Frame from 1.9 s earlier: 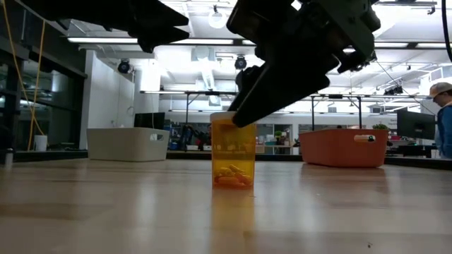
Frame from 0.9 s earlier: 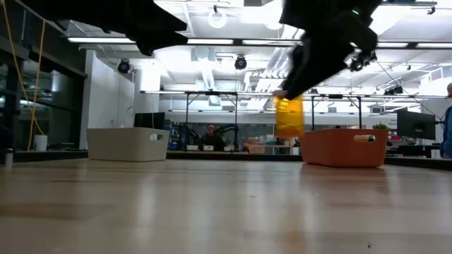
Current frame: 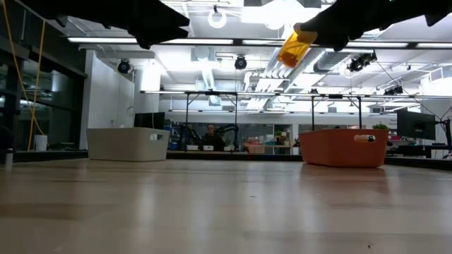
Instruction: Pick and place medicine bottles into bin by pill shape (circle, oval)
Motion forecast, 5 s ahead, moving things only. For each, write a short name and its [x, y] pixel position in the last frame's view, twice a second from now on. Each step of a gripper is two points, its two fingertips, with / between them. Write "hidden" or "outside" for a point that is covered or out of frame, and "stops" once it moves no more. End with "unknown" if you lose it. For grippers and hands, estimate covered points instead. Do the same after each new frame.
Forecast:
amber pill bottle with white cap: [297, 46] [316, 81] [336, 117] [336, 132] [335, 134] hidden hidden hidden hidden hidden hidden
robot's left gripper: [187, 34]/[188, 25] [187, 34]/[188, 25] [187, 35]/[188, 25] [187, 35]/[188, 25] [187, 35]/[188, 25] [187, 36]/[188, 26] [187, 36]/[188, 26] [187, 37]/[188, 28] [164, 42]/[163, 35] [128, 52]/[128, 52] [119, 70]/[119, 70]
robot's right gripper: [301, 30]/[298, 39] [304, 57]/[310, 59] [335, 106]/[346, 107] [329, 119]/[340, 121] [326, 120]/[340, 122] [300, 84]/[310, 90] [291, 38]/[290, 50] [292, 46]/[291, 58] stops

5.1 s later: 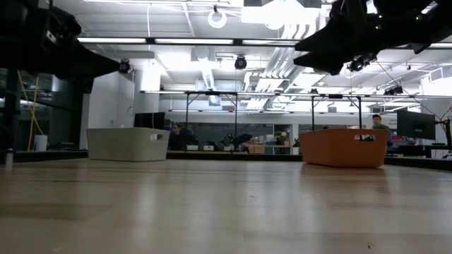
robot's right gripper: [294, 49]/[294, 62] [320, 79]/[319, 82] [327, 59]/[326, 60] [344, 69]/[344, 69] [351, 64]/[351, 64] [352, 64]/[352, 64] [352, 64]/[352, 64] [352, 63]/[352, 63] [354, 82]/[354, 82] stops

